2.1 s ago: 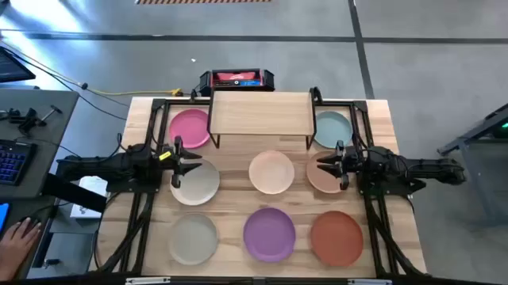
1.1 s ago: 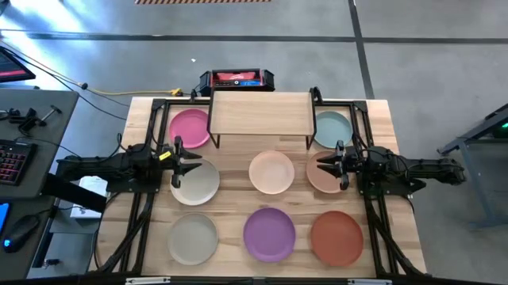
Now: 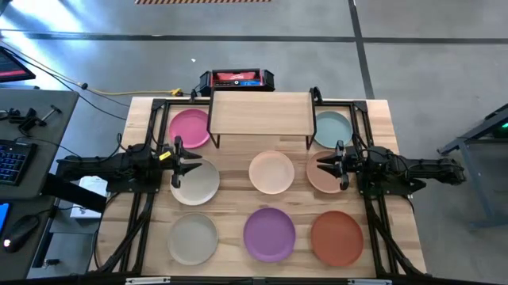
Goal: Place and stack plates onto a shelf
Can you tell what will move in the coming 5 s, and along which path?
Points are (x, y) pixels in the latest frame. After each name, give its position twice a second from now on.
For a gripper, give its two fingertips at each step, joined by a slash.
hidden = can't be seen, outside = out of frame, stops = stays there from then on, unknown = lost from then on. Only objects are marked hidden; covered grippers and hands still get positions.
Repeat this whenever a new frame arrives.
robot's left gripper: (202, 158)/(202, 164) (202, 158)/(202, 164) (202, 156)/(202, 162) (193, 135)/(193, 139) (189, 130)/(189, 133) (175, 120)/(174, 123) (168, 111)/(168, 115) (184, 116)/(185, 120) (202, 136)/(202, 140) (212, 159)/(212, 162) (212, 184)/(215, 188)
robot's right gripper: (317, 166)/(316, 161) (317, 166)/(316, 161) (317, 166)/(316, 161) (317, 166)/(316, 161) (317, 166)/(316, 161) (317, 166)/(317, 161) (317, 165)/(317, 161) (322, 157)/(321, 153) (336, 146)/(335, 142) (345, 142)/(344, 137) (345, 142)/(344, 137)

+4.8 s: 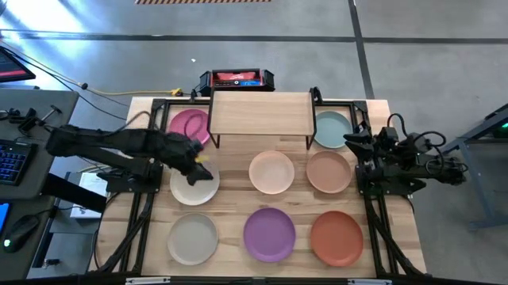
white plate: (194, 181) (194, 181) (194, 181) (194, 181) (194, 181) (194, 182) (194, 182) (195, 184) (198, 185) (199, 178) (212, 155)
robot's left gripper: (211, 176)/(213, 179) (214, 190)/(217, 193) (213, 195)/(217, 198) (211, 196)/(215, 199) (210, 194)/(214, 197) (209, 195)/(213, 198) (211, 197)/(211, 197) (208, 200)/(208, 200) (210, 203)/(210, 204) (205, 199)/(205, 199) (213, 177)/(213, 177)
robot's right gripper: (345, 142)/(343, 137) (345, 138)/(344, 134) (336, 140)/(335, 132) stops

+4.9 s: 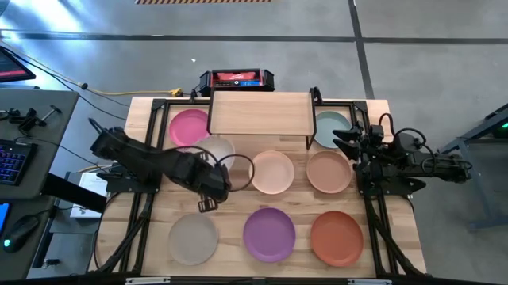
white plate: (210, 160) (219, 133) (229, 106) (235, 98) (236, 104) stops
robot's left gripper: (212, 182)/(212, 182) (221, 149)/(221, 149) (227, 124)/(226, 125) (229, 119)/(229, 119) (232, 125)/(232, 125) (230, 126)/(230, 127) (228, 125)/(228, 130) (226, 124)/(226, 131) (223, 128)/(223, 134) (222, 146)/(222, 153) (209, 145)/(210, 152)
robot's right gripper: (332, 140)/(332, 133) (332, 140)/(332, 133) (332, 140)/(332, 133) (332, 140)/(332, 133) (331, 141)/(330, 134) (330, 142)/(330, 135) (330, 142)/(329, 135) (332, 140)/(331, 134) (341, 134)/(339, 127) (334, 136)/(331, 128) (298, 163)/(298, 157)

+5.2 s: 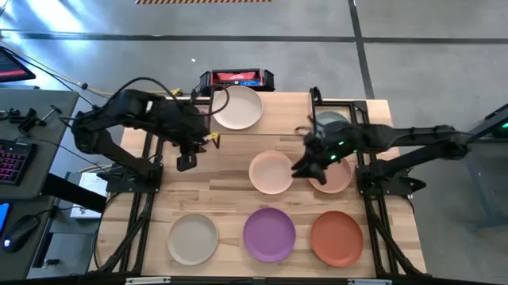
purple plate: (269, 235) (269, 235) (269, 235) (269, 235) (269, 235) (270, 236) (270, 237) (267, 231) (260, 206) (257, 160) (261, 109)
robot's left gripper: (205, 142)/(205, 150) (205, 144)/(205, 151) (205, 146)/(205, 153) (205, 147)/(205, 154) (205, 147)/(205, 154) (205, 147)/(205, 154) (205, 147)/(205, 154) (205, 146)/(205, 153) (205, 140)/(205, 148) (205, 131)/(206, 139) (203, 121)/(205, 128)
robot's right gripper: (291, 178)/(291, 172) (286, 195)/(289, 190) (288, 209)/(292, 203) (285, 217)/(289, 210) (282, 217)/(286, 210) (282, 216)/(284, 212) (284, 217)/(284, 217) (282, 212)/(282, 212) (277, 192)/(277, 192) (278, 148)/(278, 148) (281, 104)/(281, 104)

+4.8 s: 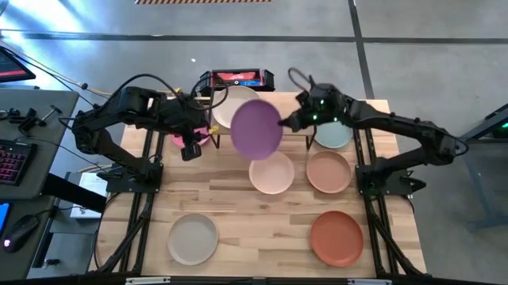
purple plate: (256, 129) (268, 78) (260, 72) (251, 74) (242, 87) (238, 97) (237, 104) stops
robot's left gripper: (204, 126)/(206, 134) (201, 114)/(204, 120) (199, 108)/(202, 115) (199, 108)/(202, 115) (199, 108)/(202, 114) (199, 108)/(203, 115) (199, 108)/(203, 115) (199, 108)/(203, 115) (199, 108)/(203, 115) (199, 109)/(203, 115) (201, 114)/(205, 120)
robot's right gripper: (278, 121)/(278, 121) (288, 79)/(288, 79) (285, 61)/(285, 61) (272, 62)/(272, 62) (262, 80)/(262, 80) (256, 87)/(256, 87) (255, 91)/(255, 91) (255, 91)/(255, 91) (252, 89)/(254, 87) (256, 88)/(258, 87) (280, 112)/(281, 110)

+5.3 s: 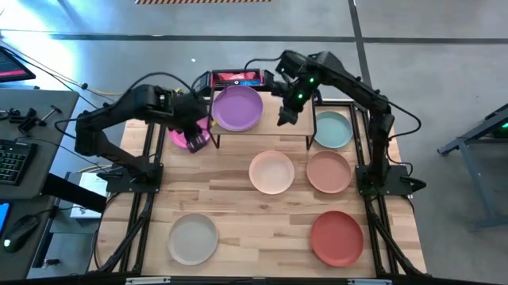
robot's left gripper: (197, 126)/(200, 132) (177, 143)/(180, 149) (171, 151)/(174, 157) (179, 148)/(181, 154) (174, 148)/(178, 153) (173, 138)/(179, 141) (187, 120)/(192, 121) (192, 103)/(197, 104) (185, 102)/(189, 105) (180, 109)/(184, 112) (180, 112)/(184, 115)
robot's right gripper: (278, 126)/(279, 124) (274, 146)/(275, 143) (274, 154)/(275, 150) (273, 153)/(274, 150) (273, 149)/(274, 146) (270, 146)/(271, 143) (269, 135)/(271, 132) (270, 132)/(271, 129) stops

